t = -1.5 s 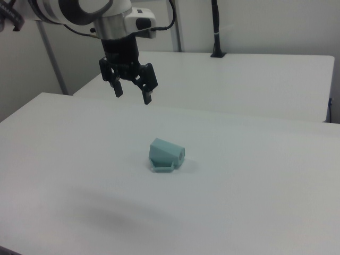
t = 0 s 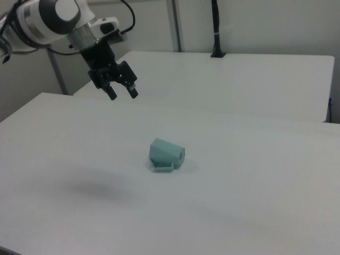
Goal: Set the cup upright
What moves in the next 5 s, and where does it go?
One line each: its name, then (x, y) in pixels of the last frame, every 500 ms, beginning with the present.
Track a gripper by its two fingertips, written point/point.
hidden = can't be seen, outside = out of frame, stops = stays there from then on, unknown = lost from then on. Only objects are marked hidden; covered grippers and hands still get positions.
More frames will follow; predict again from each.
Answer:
teal hexagonal cup: (166, 155) (166, 155) (166, 155) (166, 155) (166, 155) (166, 154) (167, 154) (167, 154) (158, 140) (146, 131) (134, 141)
gripper: (135, 95)/(116, 97) (138, 106)/(120, 109) (137, 117)/(125, 125) (142, 123)/(132, 136) (149, 133)/(141, 148) (160, 140)/(152, 154) (164, 138)/(157, 153) (167, 145)/(166, 148) (169, 142)/(168, 144) (142, 115)/(141, 116) (134, 148)/(132, 148)

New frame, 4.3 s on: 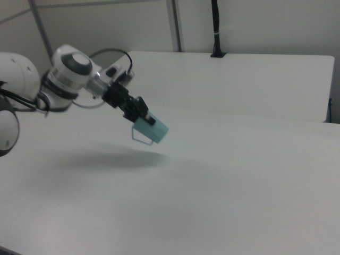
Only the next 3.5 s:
teal hexagonal cup: (150, 128) (138, 138) (126, 148) (118, 156) stops
gripper: (154, 122)/(152, 123) (134, 141)/(132, 141) (128, 149)/(126, 148) (125, 155)/(123, 154) (125, 157)/(124, 156) (131, 153)/(118, 146) (132, 121)/(117, 113) (151, 104)/(129, 95)

